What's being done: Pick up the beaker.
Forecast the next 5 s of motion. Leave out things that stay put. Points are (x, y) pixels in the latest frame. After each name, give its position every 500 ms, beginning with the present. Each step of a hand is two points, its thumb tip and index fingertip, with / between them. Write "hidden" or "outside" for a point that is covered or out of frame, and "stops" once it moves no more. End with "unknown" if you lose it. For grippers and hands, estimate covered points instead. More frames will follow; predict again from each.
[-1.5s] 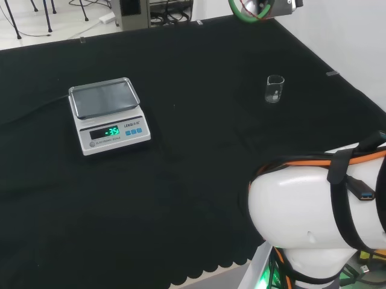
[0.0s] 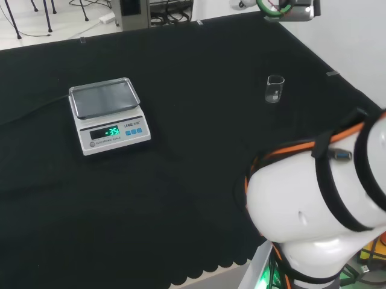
five-fingered robot hand: (234, 5)/(268, 17) (244, 9)/(275, 23) (253, 12)/(281, 29) (258, 23)/(284, 39) (259, 37)/(285, 52) (261, 53)/(285, 65) (262, 71)/(287, 77) (264, 89)/(290, 88) (267, 95)/(289, 90) (267, 92)/(288, 88) (268, 85)/(289, 82)

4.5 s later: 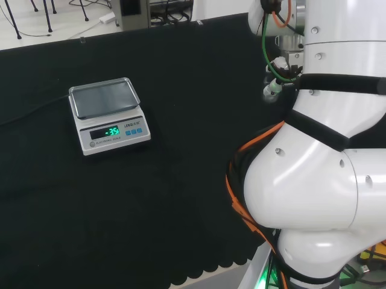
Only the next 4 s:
small clear glass beaker: (271, 90) (271, 90) (271, 90) (271, 90) (272, 90) (271, 89) (269, 85) (266, 79) (263, 73)
five-fingered robot hand: (267, 92)/(288, 88) (268, 85)/(289, 82) (267, 88)/(287, 84) (267, 91)/(286, 86) (267, 95)/(284, 89) (266, 92)/(282, 88) (263, 88)/(281, 86) (261, 82)/(279, 81) (258, 76)/(277, 76)

